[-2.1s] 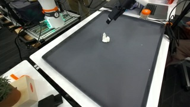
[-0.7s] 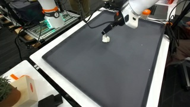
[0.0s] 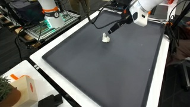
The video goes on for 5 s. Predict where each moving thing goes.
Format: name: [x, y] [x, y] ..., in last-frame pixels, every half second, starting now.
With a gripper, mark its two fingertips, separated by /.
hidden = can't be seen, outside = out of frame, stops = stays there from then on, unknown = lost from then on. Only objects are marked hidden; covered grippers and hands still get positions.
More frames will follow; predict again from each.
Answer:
gripper: [109, 33]/[115, 28] [112, 35]/[118, 29] [113, 37]/[118, 32] [110, 38]/[116, 33] [109, 37]/[114, 33] [108, 39]/[113, 35] [107, 39]/[112, 35] [108, 38]/[113, 33] [110, 36]/[117, 31] [111, 35]/[119, 31] [107, 39]/[116, 35]

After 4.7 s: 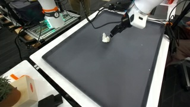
gripper: [111, 37]/[119, 32] [106, 38]/[115, 33] [99, 32]/[108, 28] [98, 35]/[107, 30] [96, 36]/[106, 31] [95, 35]/[104, 30] [97, 36]/[107, 31] [100, 37]/[110, 32] [100, 37]/[111, 32] [99, 40]/[109, 34] [99, 38]/[108, 32]

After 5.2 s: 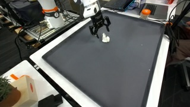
gripper: [99, 38]/[108, 31] [99, 38]/[109, 32] [98, 35]/[107, 29] [98, 34]/[106, 28] [99, 33]/[107, 27] [98, 35]/[107, 29] [98, 35]/[107, 29] [98, 36]/[107, 30] [99, 32]/[108, 26] [99, 32]/[108, 27] [101, 30]/[109, 24]

